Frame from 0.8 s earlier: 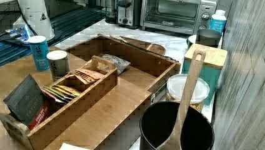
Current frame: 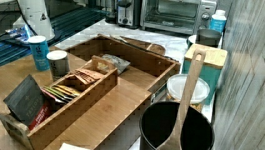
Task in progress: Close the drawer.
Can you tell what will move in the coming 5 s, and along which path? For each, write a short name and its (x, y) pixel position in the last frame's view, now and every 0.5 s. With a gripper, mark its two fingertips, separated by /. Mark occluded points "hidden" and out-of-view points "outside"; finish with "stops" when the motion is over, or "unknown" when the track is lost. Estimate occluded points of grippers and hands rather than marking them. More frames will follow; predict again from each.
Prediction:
wooden drawer with black handle: (123, 63) (123, 63) (123, 63) (123, 63) (123, 63) (123, 63) (123, 63) (123, 63) (117, 68) (108, 74) (99, 81)
black robot gripper: outside outside outside outside outside outside (152, 50)/(155, 51) (147, 51)/(150, 52) (137, 57)/(140, 58) (126, 64)/(129, 65) (114, 70)/(117, 72)

